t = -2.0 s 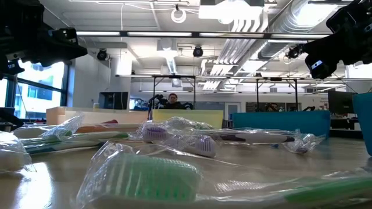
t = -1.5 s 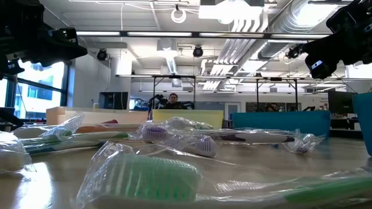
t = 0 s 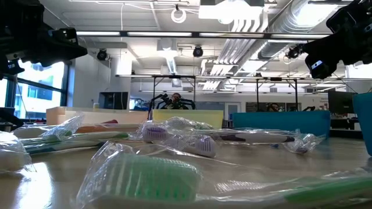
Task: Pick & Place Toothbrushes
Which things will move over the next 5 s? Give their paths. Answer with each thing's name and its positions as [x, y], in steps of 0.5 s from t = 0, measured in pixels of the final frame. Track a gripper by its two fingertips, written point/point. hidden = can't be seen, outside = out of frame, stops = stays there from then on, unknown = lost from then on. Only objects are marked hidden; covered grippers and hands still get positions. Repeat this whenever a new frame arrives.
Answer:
robot's right gripper: [304, 48]/[303, 48] [304, 48]/[303, 48] [304, 48]/[303, 48] [304, 48]/[303, 48] [304, 48]/[303, 48] [304, 48]/[303, 48] [304, 48]/[303, 48] [303, 48]/[303, 48] [301, 47]/[301, 47] [300, 46]/[300, 46] [300, 38]/[299, 38]

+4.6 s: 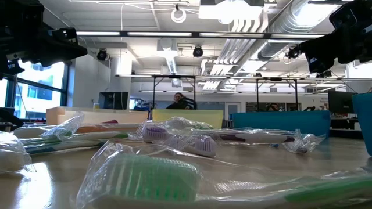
robot's left gripper: [85, 55]/[85, 55] [87, 43]/[87, 43] [88, 41]/[88, 41] [88, 40]/[88, 40] [88, 40]/[88, 40] [88, 37]/[88, 37] [88, 37]/[88, 37] [88, 38]/[88, 38] [91, 48]/[91, 48] stops
robot's right gripper: [300, 46]/[300, 46] [299, 34]/[299, 34] [293, 38]/[293, 39] [288, 40]/[288, 41] [281, 24]/[281, 25] [276, 34]/[276, 34] [282, 42]/[282, 42] [283, 74]/[283, 74] [287, 99]/[287, 99] [287, 100]/[287, 100] [292, 100]/[283, 100]

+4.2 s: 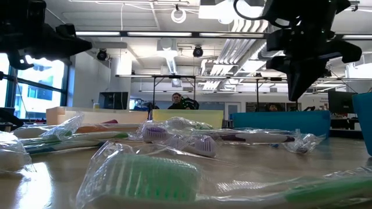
wrapped orange toothbrush: [298, 141] [298, 141] [298, 141] [298, 141] [298, 142] [299, 142] [303, 138] [315, 126] [312, 101] [277, 61] [269, 57]
robot's right gripper: [291, 101]/[291, 101] [288, 100]/[286, 100] [299, 104]/[285, 104] [302, 120]/[287, 118] [305, 148]/[288, 143] [308, 148]/[291, 144] [315, 150]/[309, 148] [330, 141]/[329, 141] [305, 103]/[304, 103] [264, 59]/[264, 59] [255, 56]/[255, 56]

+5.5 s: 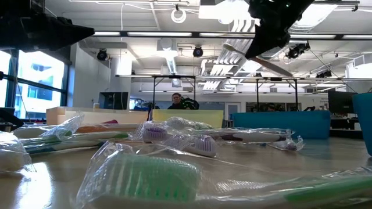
wrapped orange toothbrush: [257, 60] [262, 70] [270, 92] [277, 109] [279, 112] hidden hidden hidden hidden hidden hidden
robot's right gripper: [247, 57]/[247, 57] [253, 59]/[254, 59] [264, 94]/[265, 94] [271, 112]/[272, 112] [274, 113]/[276, 113] [271, 113]/[274, 113] [266, 106]/[267, 106] [239, 74]/[239, 74] [235, 63]/[235, 63] [230, 51]/[230, 51] [231, 46]/[231, 46]

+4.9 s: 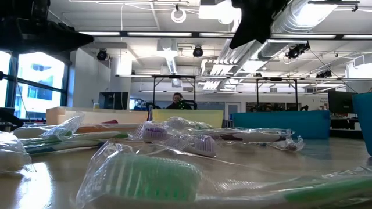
wrapped blue toothbrush: [257, 139] [257, 139] [257, 139] [257, 139] [257, 139] [257, 139] [257, 139] [257, 139] [257, 139] [261, 136] [259, 121]
robot's left gripper: [93, 39]/[93, 39] [92, 45]/[92, 45] [93, 48]/[93, 48] [98, 45]/[98, 45] [97, 47]/[97, 47] [97, 46]/[97, 46] [96, 50]/[96, 50] stops
robot's right gripper: [231, 47]/[231, 47] [236, 51]/[236, 52] [241, 76]/[241, 76] [229, 72]/[230, 72] [250, 67]/[250, 67] [265, 72]/[265, 73] [274, 103]/[272, 105] [280, 134]/[276, 132] [275, 139]/[272, 136] [278, 138]/[278, 138] [280, 125]/[279, 125]

